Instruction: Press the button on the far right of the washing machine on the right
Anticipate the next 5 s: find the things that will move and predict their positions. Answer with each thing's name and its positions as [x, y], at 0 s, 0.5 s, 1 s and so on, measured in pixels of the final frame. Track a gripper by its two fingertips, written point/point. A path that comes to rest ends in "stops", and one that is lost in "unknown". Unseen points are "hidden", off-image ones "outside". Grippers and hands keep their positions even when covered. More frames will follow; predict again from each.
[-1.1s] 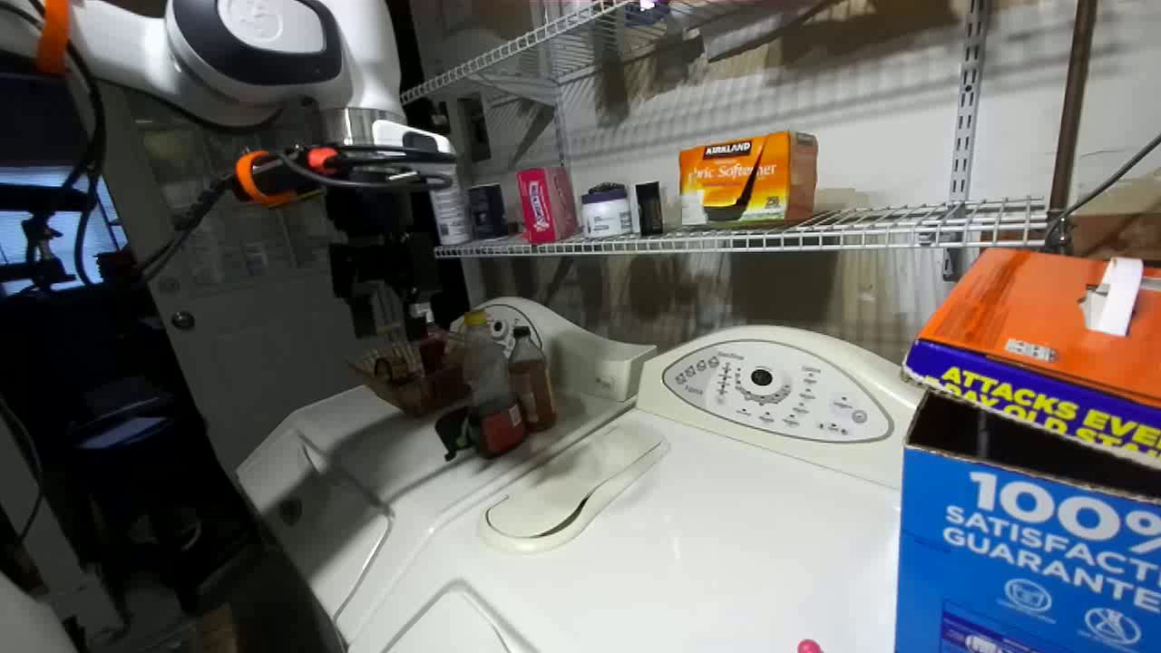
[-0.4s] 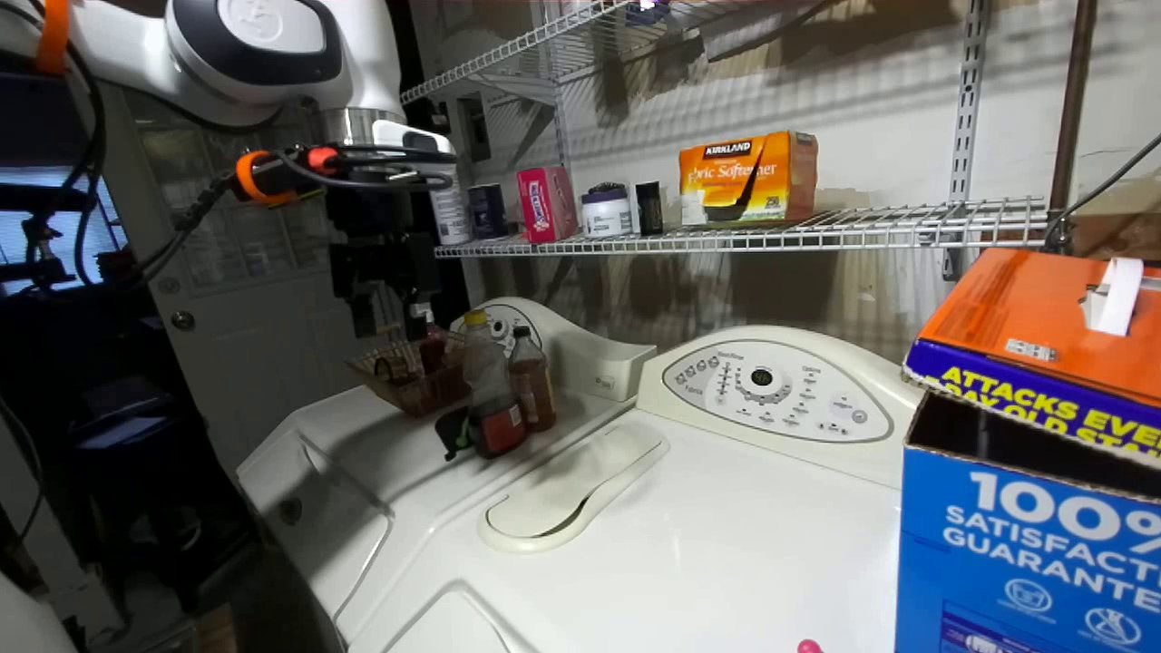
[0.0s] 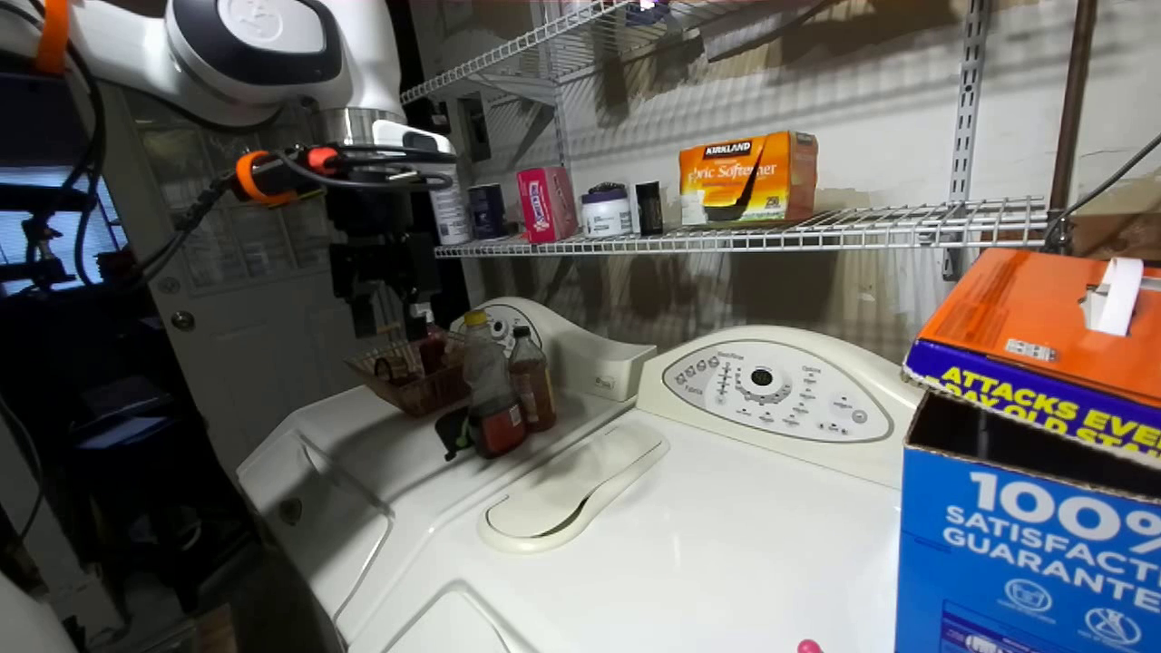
gripper: [419, 338]/[372, 336] [445, 341]/[397, 339] [557, 378]/[501, 382] [674, 371]/[609, 390] [739, 370]/[700, 385] [771, 388]/[767, 389] [796, 398]/[795, 398] [794, 397]/[794, 397] [804, 404]/[803, 404] [828, 417]/[828, 418] [851, 414]/[850, 415]

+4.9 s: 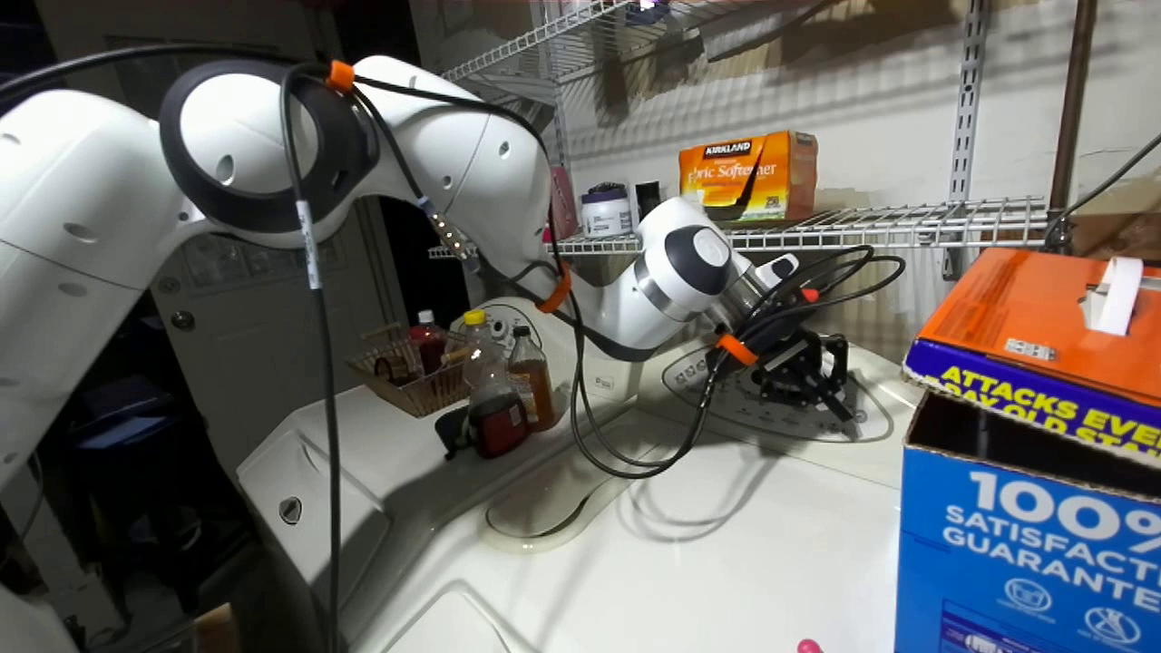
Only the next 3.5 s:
gripper: [847, 415]/[846, 416] [856, 414]/[855, 414] [861, 417]/[861, 418] [861, 418]/[861, 418] [861, 425]/[857, 427] [803, 400]/[761, 413] [739, 331]/[672, 336] [697, 260]/[632, 270]

